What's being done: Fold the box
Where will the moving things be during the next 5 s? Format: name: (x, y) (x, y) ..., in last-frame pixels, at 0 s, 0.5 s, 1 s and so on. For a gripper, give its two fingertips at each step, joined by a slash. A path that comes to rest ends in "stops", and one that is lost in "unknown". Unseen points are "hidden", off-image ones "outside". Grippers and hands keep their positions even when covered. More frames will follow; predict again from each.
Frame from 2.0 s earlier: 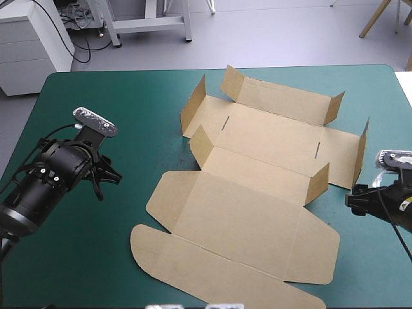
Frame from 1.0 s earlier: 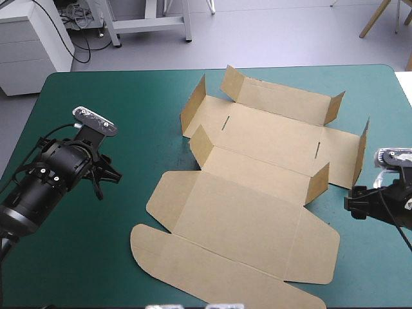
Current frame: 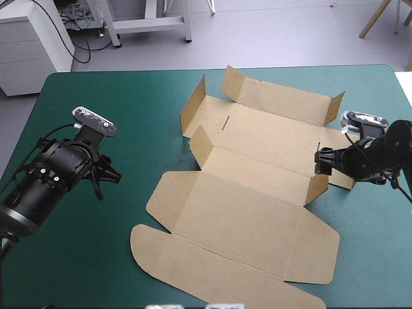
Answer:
brown cardboard box blank: (252, 189) (252, 189) (252, 189) (256, 193) (266, 191) (251, 189) (236, 187) (222, 190) (211, 200) stops
left gripper: (105, 158)/(109, 161) (105, 158)/(109, 161) (105, 158)/(109, 161) (105, 158)/(109, 161) (93, 160)/(97, 162) (76, 166)/(81, 168) (59, 173)/(65, 174) (59, 172)/(64, 173) (61, 170)/(66, 171) (56, 168)/(61, 169) (51, 165)/(57, 167)
right gripper: (317, 173)/(323, 150) (310, 179)/(325, 161) (317, 184)/(324, 178) (318, 181)/(322, 178) (316, 165)/(319, 162) (281, 149)/(284, 145) (246, 132)/(248, 128) (218, 137)/(218, 133) (206, 142)/(206, 138) (216, 127)/(222, 113) (236, 112)/(245, 89)

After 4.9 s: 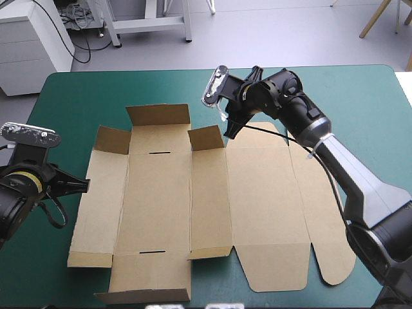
left gripper: (51, 165)/(57, 167) (52, 165)/(57, 167) (64, 165)/(69, 167) (82, 161)/(85, 164) (51, 146)/(51, 151) (40, 148)/(38, 156) (54, 160)/(41, 174) (77, 193)/(59, 205) (104, 214)/(85, 221) (113, 218)/(103, 223) (113, 215)/(111, 218)
right gripper: (226, 113)/(236, 91) (288, 107)/(291, 84) (320, 131)/(322, 109) (344, 154)/(341, 131) (361, 160)/(358, 137) (363, 160)/(361, 137) (362, 158)/(359, 135) (361, 156)/(359, 133) stops

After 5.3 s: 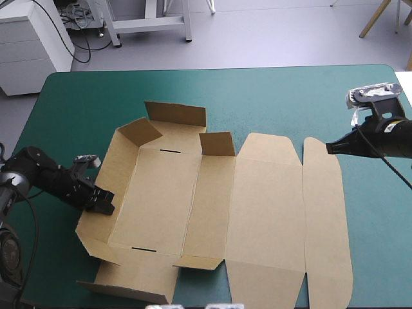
brown cardboard box blank: (216, 211) (239, 191) (236, 200) (225, 207) (225, 213) (223, 215) (220, 213) (220, 214) (219, 214) stops
left gripper: (113, 209)/(111, 212) (137, 137)/(138, 140) (169, 111)/(172, 115) (185, 115)/(186, 119) (192, 129)/(191, 132) (191, 133)/(190, 136) (188, 131)/(187, 134) stops
right gripper: (358, 153)/(355, 129) (355, 150)/(353, 127) (367, 153)/(366, 128) (366, 158)/(366, 132) (362, 158)/(362, 132) (348, 137)/(348, 111) (329, 103)/(328, 78) (296, 107)/(303, 87) (291, 122)/(299, 104) (301, 151)/(301, 133) (304, 184)/(289, 169)

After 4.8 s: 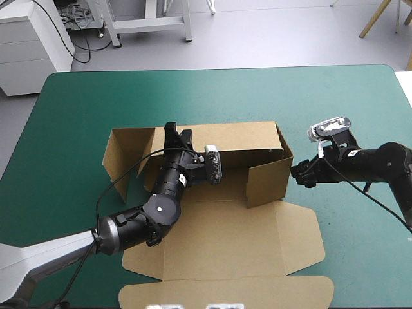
brown cardboard box blank: (217, 214) (217, 214) (216, 214) (212, 214) (212, 213) (212, 205) (213, 198) stops
left gripper: (187, 131)/(186, 134) (187, 131)/(186, 134) (187, 131)/(186, 134) (183, 131)/(181, 134) (182, 127)/(176, 138) (180, 116)/(163, 132) (175, 109)/(153, 118) (174, 109)/(148, 118) (146, 108)/(121, 106) (109, 121)/(83, 113) (74, 126)/(48, 121)
right gripper: (306, 185)/(292, 170) (299, 184)/(280, 168) (280, 189)/(265, 171) (276, 190)/(269, 170) (275, 190)/(270, 170) (274, 187)/(270, 166) (274, 180)/(271, 159) (274, 177)/(271, 155) (279, 168)/(275, 148) (286, 156)/(279, 138) (295, 147)/(288, 125)

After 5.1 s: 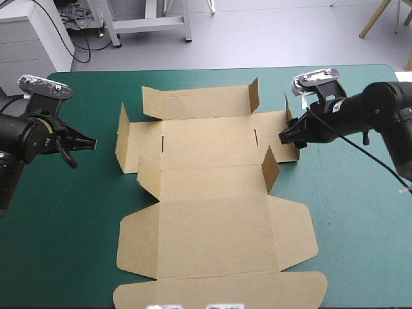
brown cardboard box blank: (214, 199) (214, 199) (215, 200) (217, 201) (227, 196) (231, 195) (225, 198) (216, 202) (211, 204) stops
right gripper: (297, 145)/(290, 123) (265, 152)/(270, 131) (264, 163)/(270, 149) (268, 170)/(272, 165) (270, 156)/(273, 152) (255, 137)/(258, 133) (233, 136)/(235, 132) (213, 142)/(213, 138) (202, 144)/(203, 130) (218, 125)/(225, 99) (262, 104)/(265, 80)

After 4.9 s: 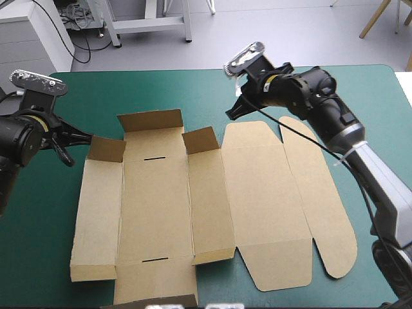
left gripper: (62, 124)/(35, 118) (50, 130)/(23, 124) (34, 143)/(11, 146) (42, 161)/(24, 174) (63, 185)/(45, 197) (85, 208)/(66, 221) (78, 211)/(58, 224) (42, 169)/(23, 183) (33, 157)/(14, 171) (42, 164)/(23, 179) (71, 195)/(52, 206)
right gripper: (244, 105)/(249, 81) (302, 107)/(301, 84) (320, 113)/(317, 90) stops

